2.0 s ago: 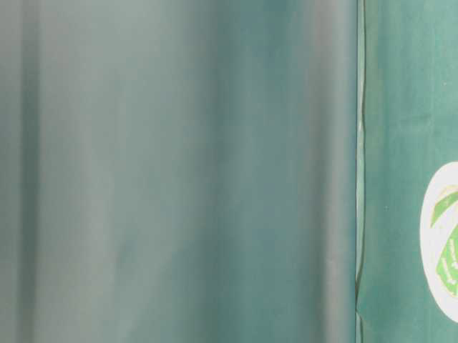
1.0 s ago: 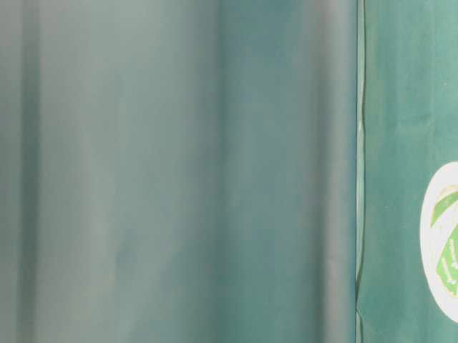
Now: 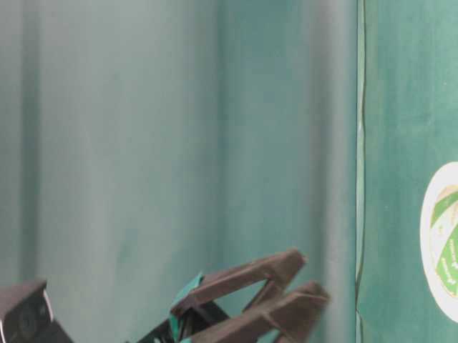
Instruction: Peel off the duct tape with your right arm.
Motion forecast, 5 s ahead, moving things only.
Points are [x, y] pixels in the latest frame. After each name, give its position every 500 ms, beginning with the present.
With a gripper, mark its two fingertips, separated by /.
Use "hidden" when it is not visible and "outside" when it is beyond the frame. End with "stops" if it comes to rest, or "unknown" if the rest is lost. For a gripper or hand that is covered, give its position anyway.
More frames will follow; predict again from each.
white duct tape roll: [455, 243] [455, 243] [455, 243] [455, 243] [455, 245] [446, 249] [402, 234] [337, 201] [314, 199] [320, 202] [313, 203]
left gripper: [302, 256]/[326, 295] [362, 252]/[377, 290] [422, 248]/[427, 285] [457, 248]/[457, 285] [457, 254]/[457, 284] [453, 250]/[457, 270] [424, 230]/[444, 241] [353, 196]/[369, 199] [330, 196]/[344, 201] [336, 201]/[352, 207] [328, 204]/[344, 212]
right gripper: outside outside outside outside outside outside [248, 12]/[260, 7] [275, 71]/[295, 44] [281, 101]/[303, 78] [278, 114]/[306, 108] [275, 116]/[303, 113]

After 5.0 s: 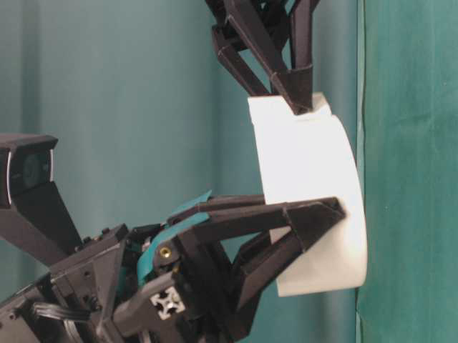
white duct tape roll: [313, 203] [313, 203] [313, 203] [321, 209] [322, 211] [329, 219] [333, 224] [334, 225] [335, 227] [344, 229] [343, 219]
left gripper: [328, 204]/[343, 212] [328, 204]/[344, 212] [328, 205]/[345, 212] [338, 212]/[354, 220] [339, 212]/[355, 221] [346, 217]/[362, 227] [351, 220]/[367, 231] [352, 220]/[368, 231] [354, 220]/[371, 231] [362, 225]/[384, 241] [361, 230]/[393, 256]
right gripper: [275, 116]/[303, 113] [276, 111]/[309, 107] [291, 112]/[313, 114] [296, 112]/[313, 112] [301, 115]/[307, 117] [311, 121]/[316, 122] [317, 126]/[322, 126] [317, 128]/[321, 129] [316, 130]/[320, 130] [318, 134]/[322, 135] [309, 133]/[313, 135]

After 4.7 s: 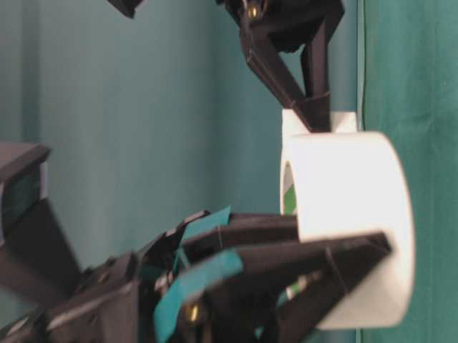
white duct tape roll: [348, 230] [339, 211] [314, 182] [287, 151] [256, 131] [219, 123] [242, 127] [275, 135] [281, 142] [230, 161] [160, 203]
left gripper: [365, 227]/[390, 246] [359, 232]/[395, 264] [347, 235]/[395, 272] [335, 239]/[394, 279] [309, 223]/[374, 262] [286, 214]/[356, 252] [300, 212]/[371, 247] [321, 212]/[392, 243] [320, 217]/[388, 248] [265, 226]/[322, 255] [184, 240]/[224, 261]
right gripper: [318, 136]/[323, 137] [301, 131]/[306, 133] [298, 133]/[302, 134] [297, 135]/[301, 137] [300, 136]/[304, 137] [307, 137]/[311, 138] [307, 140]/[311, 141] [307, 143]/[311, 145] [307, 146]/[311, 147] [308, 148]/[312, 147] [290, 137]/[295, 136]

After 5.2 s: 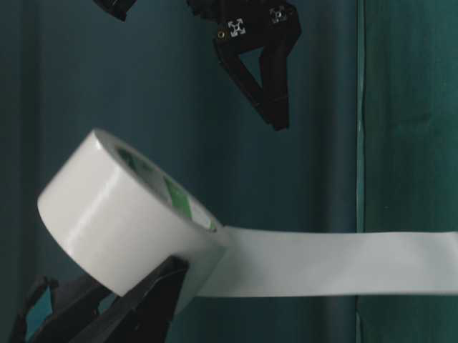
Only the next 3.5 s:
white duct tape roll: [133, 223] [126, 295] [149, 318] [215, 272] [282, 225] [369, 181] [424, 163] [452, 166]
left gripper: [152, 247]/[185, 263] outside outside outside [295, 241]/[321, 247] [387, 213]/[420, 221] [451, 194]/[457, 218] [457, 193]/[457, 232]
right gripper: [278, 130]/[284, 129] [277, 130]/[282, 129] [264, 122]/[270, 121] [237, 103]/[243, 101] [211, 83]/[217, 82] [221, 74]/[228, 73] [227, 71]/[235, 69] [230, 68]/[238, 66]

